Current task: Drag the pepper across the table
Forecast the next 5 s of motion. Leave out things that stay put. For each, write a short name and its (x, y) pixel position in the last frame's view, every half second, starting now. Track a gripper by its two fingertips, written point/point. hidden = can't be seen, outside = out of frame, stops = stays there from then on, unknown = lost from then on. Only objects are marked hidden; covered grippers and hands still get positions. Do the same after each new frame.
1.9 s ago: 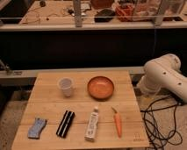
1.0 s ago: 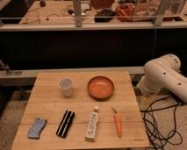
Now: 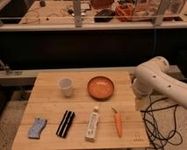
robot's right gripper: (138, 110)/(131, 89) (135, 112)/(127, 92) (132, 114)/(122, 94) (130, 115)/(118, 97) (130, 116)/(116, 98) (130, 117)/(115, 100) (130, 118)/(114, 102) (131, 120)/(114, 105) (132, 122)/(114, 108) (133, 125)/(114, 111) (134, 128)/(115, 115)

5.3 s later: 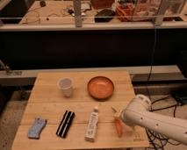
orange carrot-like pepper: (118, 123) (118, 123) (118, 123) (118, 123) (118, 123) (118, 123) (118, 123) (120, 123) (124, 123) (127, 120) (128, 118)
robot's right gripper: (135, 129)/(116, 117) (136, 132)/(116, 120) (136, 134)/(116, 122) (136, 135)/(116, 124) (136, 135)/(116, 124) (136, 136)/(116, 125) (136, 137)/(116, 126) (134, 136)/(118, 127) (130, 134)/(121, 128) (128, 130)/(126, 129) (127, 127)/(125, 126)

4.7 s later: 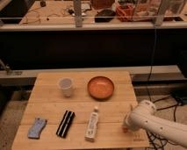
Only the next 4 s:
orange carrot-like pepper: (128, 119) (127, 117) (126, 114) (124, 111) (121, 109) (119, 107) (114, 105) (108, 103) (105, 102)
robot's right gripper: (128, 129)/(126, 127) (127, 126)/(125, 125) (126, 123)/(124, 122) (123, 120)/(121, 119) (122, 118)/(120, 117) (118, 116)/(116, 115) (113, 113)/(111, 112) (107, 111)/(105, 111) (105, 110)/(103, 110)

